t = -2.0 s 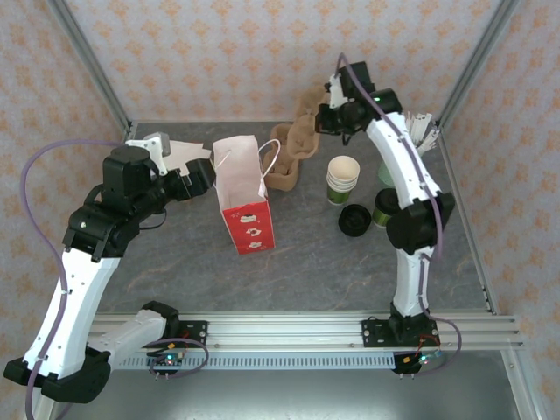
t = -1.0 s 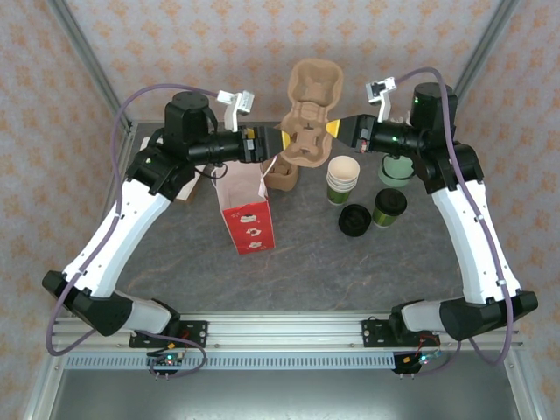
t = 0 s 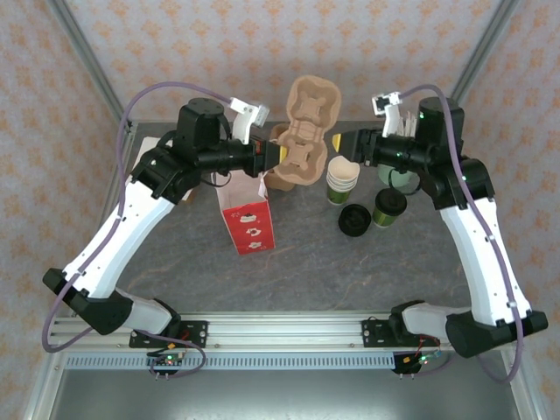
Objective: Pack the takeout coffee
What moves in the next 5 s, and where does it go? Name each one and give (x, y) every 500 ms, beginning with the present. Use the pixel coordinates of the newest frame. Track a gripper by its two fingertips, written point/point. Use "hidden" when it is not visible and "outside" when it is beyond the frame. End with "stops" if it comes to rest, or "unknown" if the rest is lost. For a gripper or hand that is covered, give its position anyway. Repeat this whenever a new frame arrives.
brown pulp cup carrier: (307, 131) (302, 140) (296, 149) (294, 152) (295, 151) (296, 151) (301, 151) (310, 153) (308, 151) (284, 144) (265, 144)
robot's left gripper: (283, 150)/(284, 150) (274, 165)/(274, 165) (272, 173)/(273, 173) (273, 173)/(273, 173) (273, 173)/(273, 173) (269, 171)/(279, 175) (218, 160)/(244, 168) (184, 171)/(221, 169) (179, 179)/(216, 177) (205, 166)/(224, 165) (210, 166)/(218, 165)
robot's right gripper: (334, 140)/(343, 138) (336, 164)/(361, 136) (295, 182)/(311, 144) (290, 168)/(300, 139) (292, 164)/(298, 145) (295, 159)/(299, 147) (304, 155)/(308, 144) (315, 157)/(320, 147) (311, 156)/(315, 147) (293, 145)/(297, 136) (246, 144)/(248, 135)

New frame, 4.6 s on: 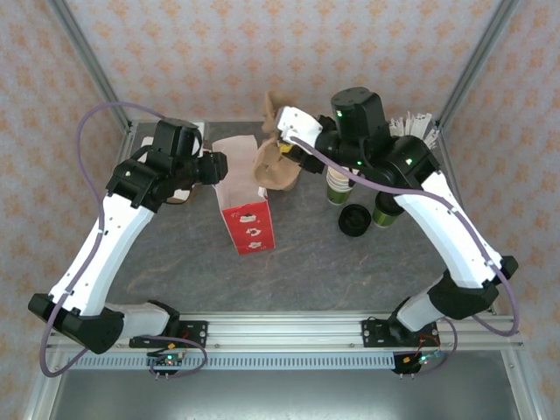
brown pulp cup carrier: (278, 143) (262, 144) (246, 146) (240, 152) (244, 161) (251, 171) (256, 179) (252, 184) (247, 185) (252, 187) (261, 190)
red paper bag: (245, 196) (245, 197) (245, 197) (245, 198) (247, 199) (251, 202) (255, 206) (253, 207) (250, 207) (253, 205) (262, 205)
robot's left gripper: (207, 163)/(222, 163) (211, 167)/(217, 166) (213, 167)/(216, 166) (211, 168)/(213, 167) (211, 168)/(213, 167) (209, 170)/(212, 169) (219, 170)/(221, 169) (223, 172)/(223, 172) (222, 172)/(222, 172) (218, 175)/(219, 175) (223, 177)/(224, 177)
robot's right gripper: (283, 144)/(286, 135) (242, 144)/(245, 135) (242, 142)/(245, 134) (244, 153)/(246, 145) (247, 156)/(248, 149) (253, 171)/(254, 164) (262, 184)/(262, 177) (255, 187)/(255, 181) (246, 186)/(247, 180) (257, 189)/(257, 183) (267, 194)/(267, 189)

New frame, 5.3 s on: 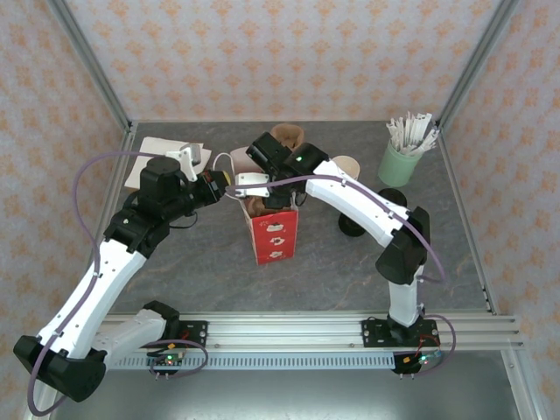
brown pulp cup carrier: (265, 192) (265, 192) (265, 193) (266, 193) (266, 193) (266, 196) (267, 200) hidden hidden hidden (267, 205)
robot's right gripper: (270, 198)/(270, 193) (270, 200)/(270, 196) (270, 201)/(270, 196) (271, 199)/(272, 194) (271, 202)/(272, 197) (273, 206)/(273, 201) (273, 210)/(274, 205) (273, 215)/(274, 209) (275, 213)/(276, 206) (275, 217)/(276, 204) (271, 217)/(275, 195)

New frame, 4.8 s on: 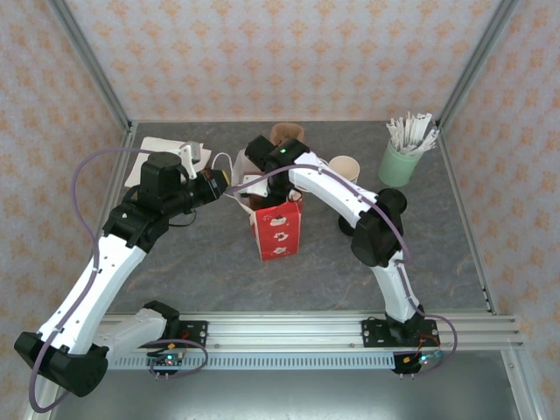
robot's right gripper: (272, 215)/(276, 198) (270, 217)/(275, 193) (270, 216)/(275, 191) (269, 216)/(275, 189) (268, 211)/(274, 185) (266, 209)/(272, 187) (266, 203)/(269, 194) (268, 206)/(271, 198) (269, 209)/(272, 201) (274, 213)/(276, 205) (277, 218)/(280, 210)

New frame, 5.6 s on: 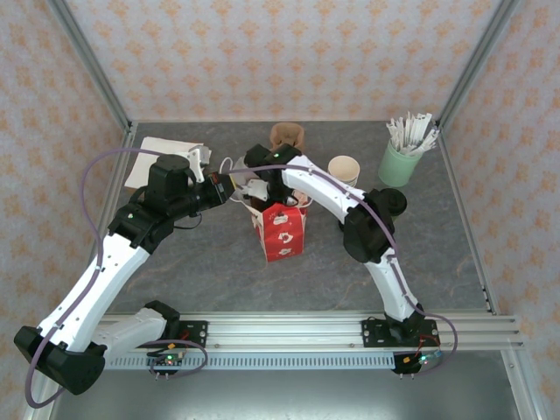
brown pulp cup carrier: hidden (270, 205) (266, 199) (263, 202) (260, 208) stops
red paper bag: (273, 207) (273, 203) (271, 197) (266, 200) (261, 204) stops
robot's left gripper: (234, 182)/(234, 182) (234, 183)/(234, 182) (233, 182)/(233, 182) (233, 182)/(233, 182) (232, 184)/(232, 184) (220, 191)/(234, 186) (199, 183)/(230, 175) (178, 153)/(213, 145) (198, 149)/(230, 150) (215, 156)/(232, 156) (224, 158)/(234, 158)
robot's right gripper: (275, 220)/(279, 209) (272, 211)/(280, 196) (271, 205)/(281, 186) (268, 195)/(281, 173) (266, 185)/(282, 165) (284, 156)/(308, 144) (296, 156)/(322, 147) (303, 163)/(330, 154) (299, 162)/(319, 158) (252, 179)/(263, 179) (247, 189)/(256, 189)

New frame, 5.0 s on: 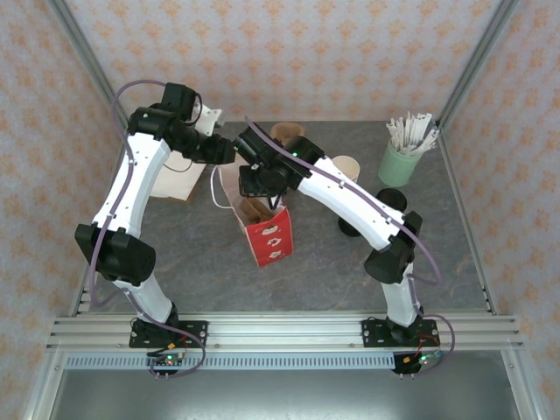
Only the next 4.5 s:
robot's left gripper: (224, 158)/(234, 158) (225, 158)/(234, 159) (223, 157)/(235, 157) (202, 152)/(221, 149) (180, 176)/(202, 171) (180, 189)/(202, 183) (180, 189)/(202, 183) (182, 189)/(203, 183) stops
robot's right gripper: (247, 189)/(256, 188) (249, 200)/(260, 199) (252, 203)/(265, 201) (247, 198)/(261, 195) (247, 205)/(262, 201) (253, 207)/(272, 200) (254, 216)/(271, 210) (257, 214)/(263, 212) (257, 200)/(262, 199) (258, 189)/(262, 188)

